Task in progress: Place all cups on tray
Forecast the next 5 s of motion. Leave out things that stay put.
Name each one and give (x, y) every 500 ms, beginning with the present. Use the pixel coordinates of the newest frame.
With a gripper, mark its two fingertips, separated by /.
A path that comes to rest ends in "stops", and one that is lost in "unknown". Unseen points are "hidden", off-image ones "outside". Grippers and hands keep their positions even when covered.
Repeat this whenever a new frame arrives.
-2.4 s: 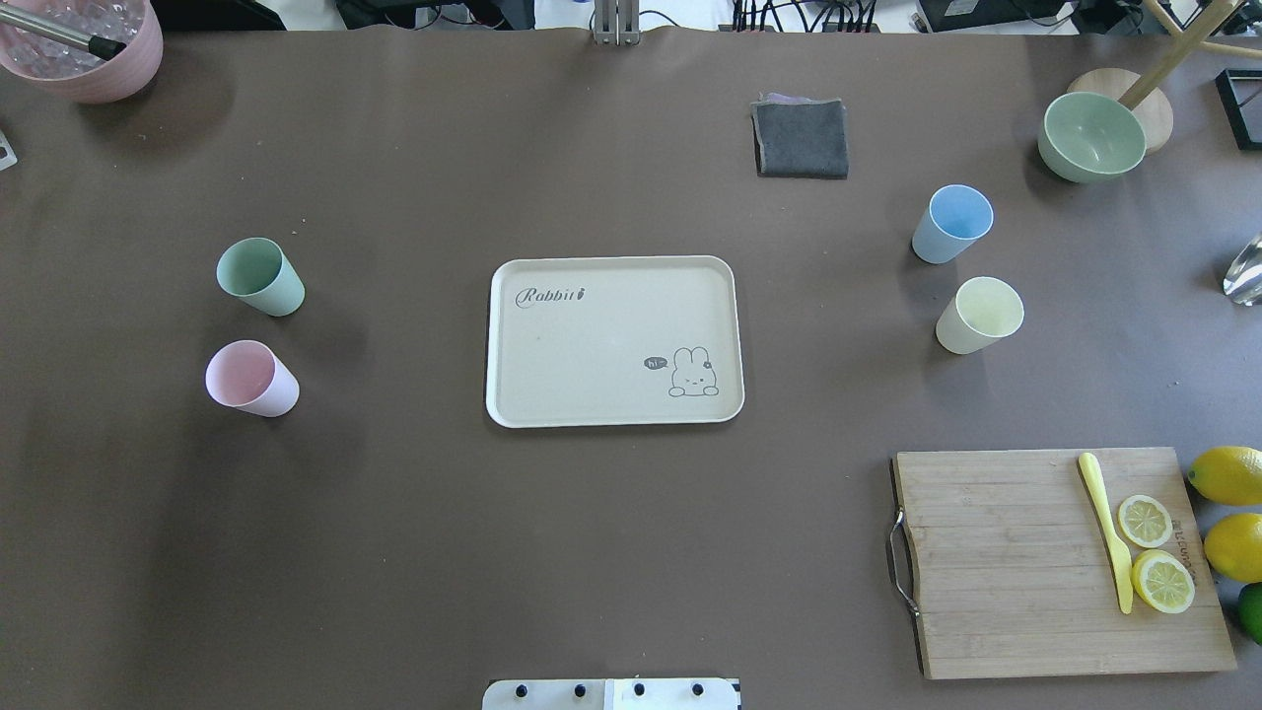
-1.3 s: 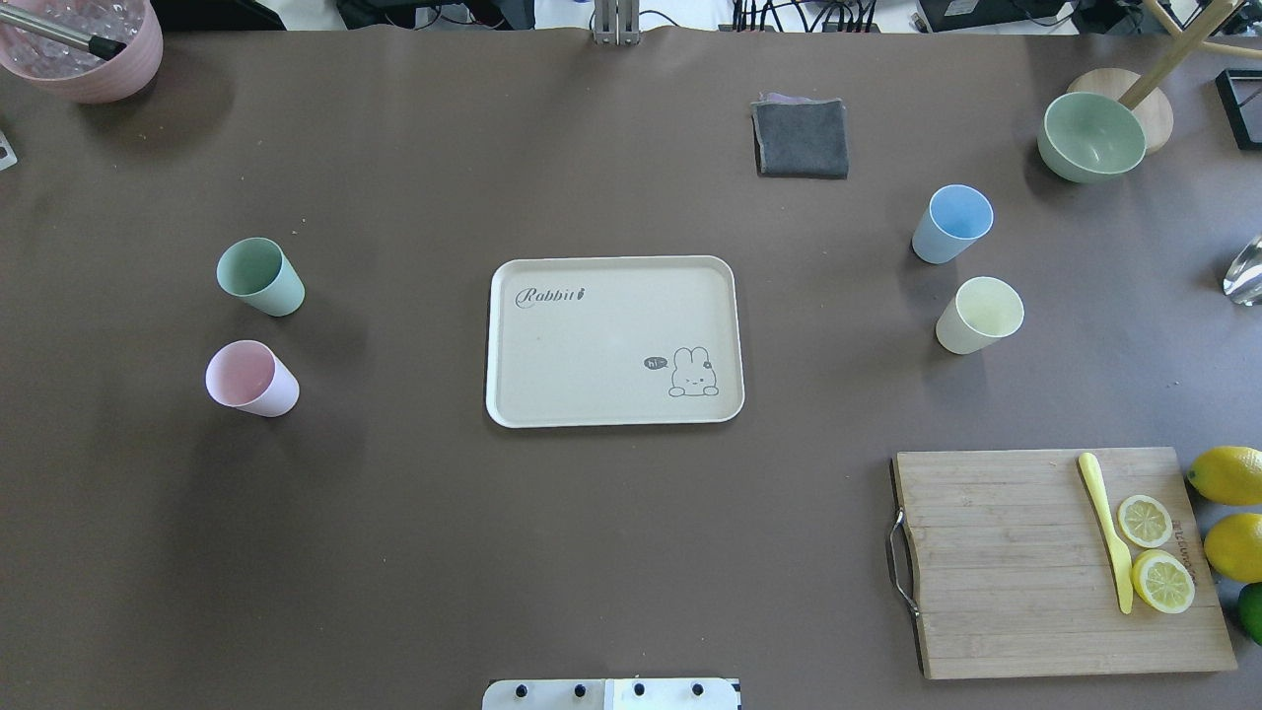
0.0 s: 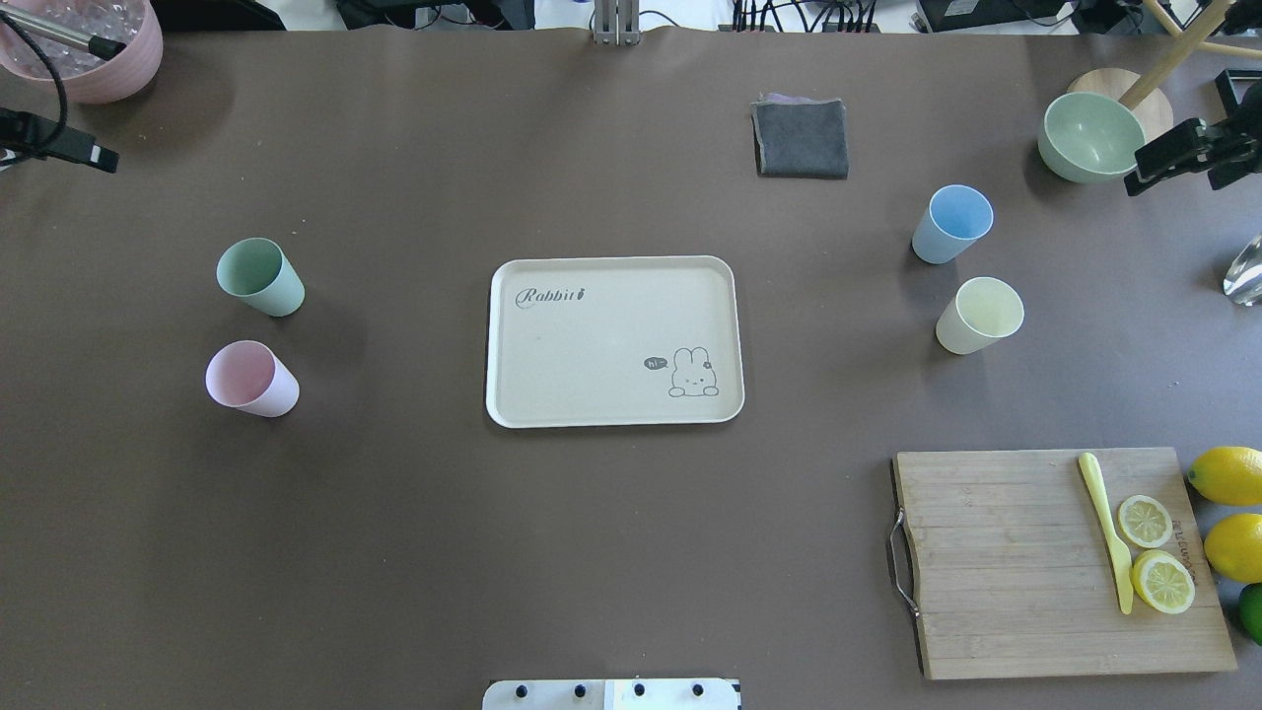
green cup: (260, 276) (260, 276) (260, 276) (264, 276) (274, 270) (374, 255) (454, 270) (518, 276) stops
robot's left gripper: (55, 154)/(119, 166) (176, 220)/(239, 232) (196, 253)/(233, 261) (215, 261)/(216, 261) (236, 251)/(237, 251) (355, 246)/(355, 246) (461, 257)/(462, 257) (487, 263)/(488, 263) (469, 254)/(509, 256) (294, 199)/(371, 210) (227, 187)/(305, 203)
robot's right gripper: (1129, 189)/(1209, 182) (1091, 199)/(1169, 192) (1089, 199)/(1168, 192) (1089, 199)/(1168, 192) (1089, 199)/(1168, 193) (1091, 201)/(1170, 194) (1090, 202)/(1169, 196) (1089, 205)/(1167, 198) (1080, 204)/(1158, 197) (1027, 184)/(1103, 178) (980, 198)/(1046, 195)

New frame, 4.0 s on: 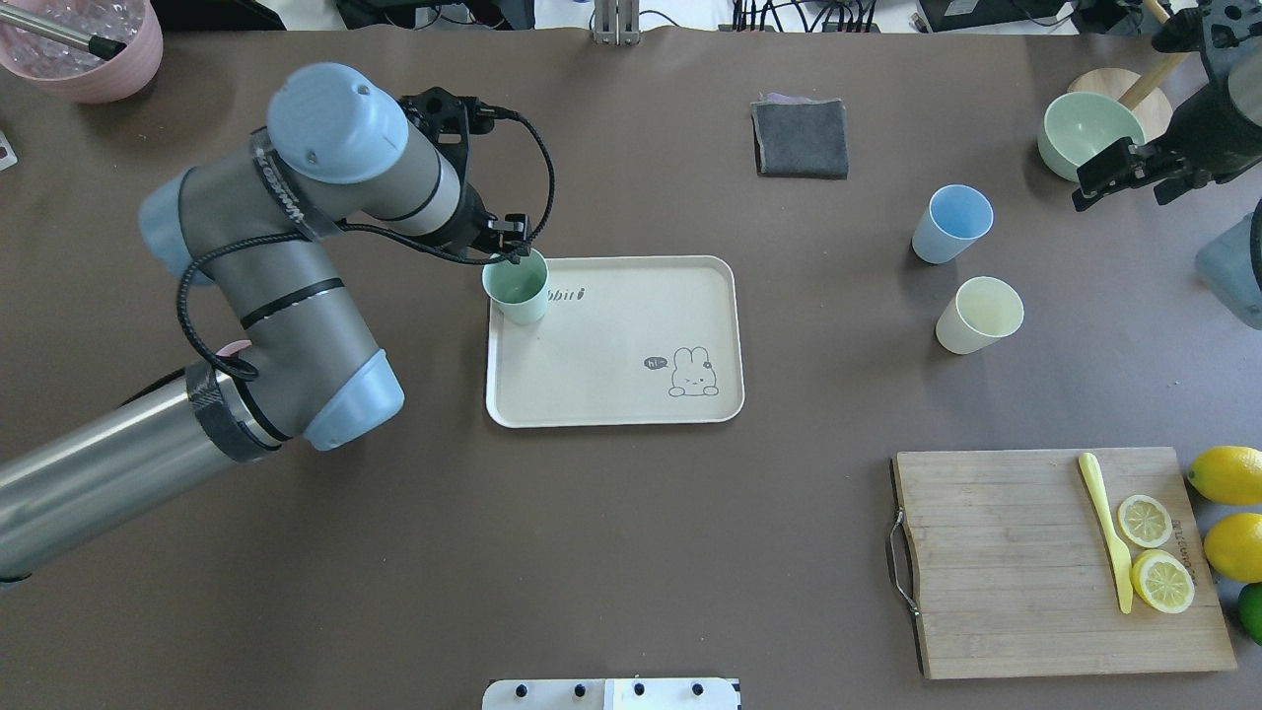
blue cup: (952, 223) (952, 223) (952, 223) (943, 217) (921, 205) (863, 193) (748, 230) (698, 278) (691, 293) stops
robot's left gripper: (469, 254)/(509, 256) (294, 199)/(371, 210) (227, 187)/(305, 203) (224, 186)/(302, 202) (219, 188)/(297, 204) (178, 208)/(257, 223) (86, 266)/(164, 286) (51, 273)/(130, 293) (42, 278)/(122, 295) (57, 318)/(135, 328) (136, 348)/(208, 351)
robot's right gripper: (1080, 204)/(1158, 197) (1027, 184)/(1103, 178) (980, 198)/(1046, 195) (969, 221)/(1025, 217) (976, 219)/(979, 219) (892, 187)/(894, 187) (775, 228)/(778, 229) (722, 290)/(724, 290) (696, 275)/(730, 280) (723, 221)/(800, 232) (817, 210)/(899, 212)

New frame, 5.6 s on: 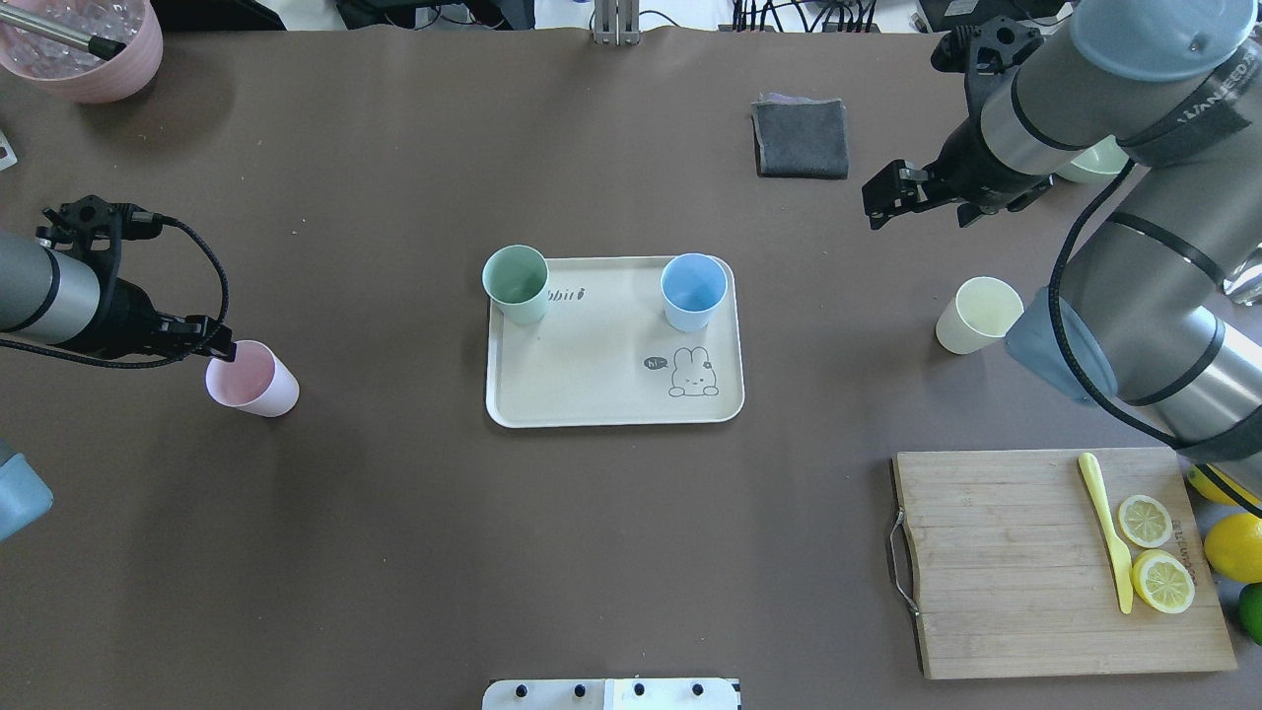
pink cup: (250, 379) (276, 368) (343, 331) (435, 335) (523, 355) (518, 362) stops
pale yellow cup: (980, 316) (980, 316) (980, 316) (980, 316) (980, 316) (980, 316) (980, 316) (980, 316) (975, 313) (936, 305) (781, 300)
robot's left gripper: (197, 357)/(237, 359) (241, 366)/(243, 366) (310, 329)/(312, 329) (432, 338)/(434, 338) (491, 354)/(494, 354) (473, 328)/(508, 327) (363, 252)/(450, 251) (348, 244)/(436, 244) (343, 236)/(430, 237) (327, 224)/(415, 226) (264, 215)/(351, 224)
robot's right gripper: (888, 226)/(969, 223) (919, 238)/(1001, 232) (979, 258)/(1060, 248) (1023, 275)/(1103, 265) (1032, 279)/(1112, 270) (1030, 279)/(1110, 270) (1008, 280)/(1081, 273) (996, 303)/(1060, 298) (1007, 310)/(1031, 308) (949, 287)/(950, 288) (818, 299)/(819, 299)

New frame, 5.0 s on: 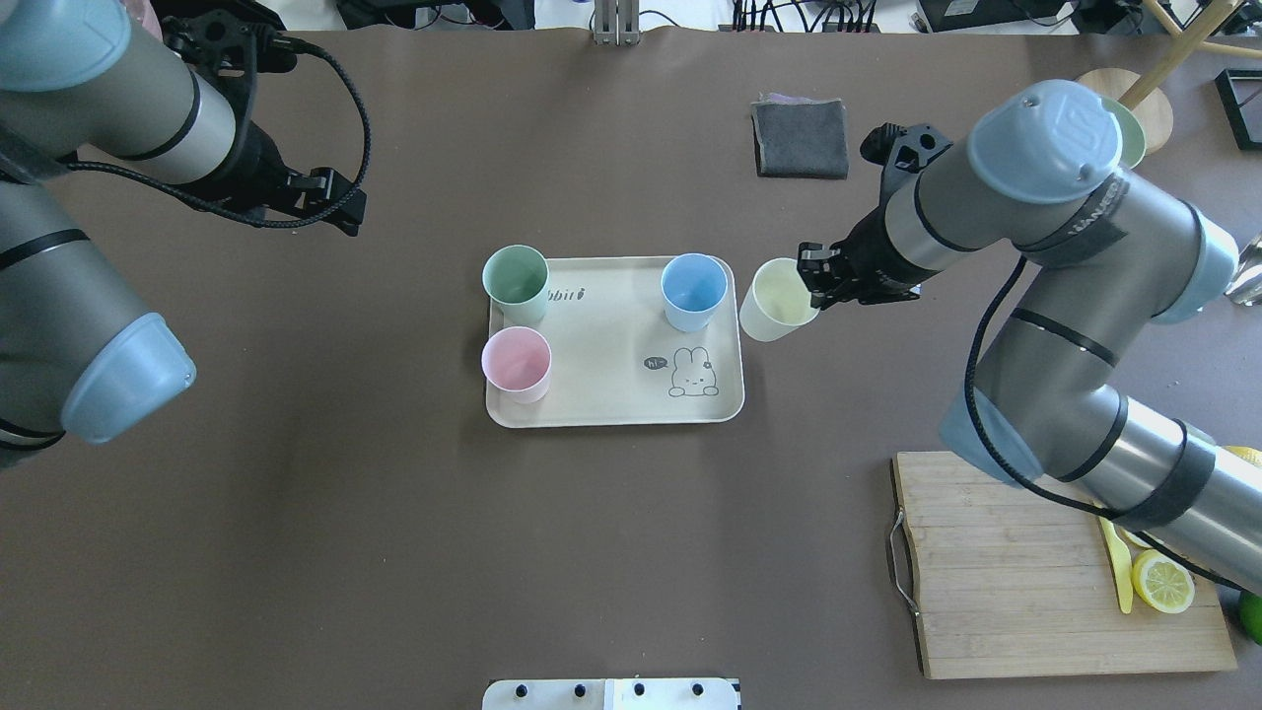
pale yellow cup: (781, 300) (717, 352) (706, 363) stops
robot's left gripper: (264, 215)/(351, 224) (210, 198)/(296, 211) (200, 197)/(287, 211) (68, 187)/(155, 206) outside outside outside outside stops
robot's right gripper: (818, 299)/(819, 299) (743, 353)/(745, 353) (714, 358)/(738, 363) (742, 288)/(817, 299) (901, 222)/(980, 216) (1147, 196)/(1227, 176) outside outside stops

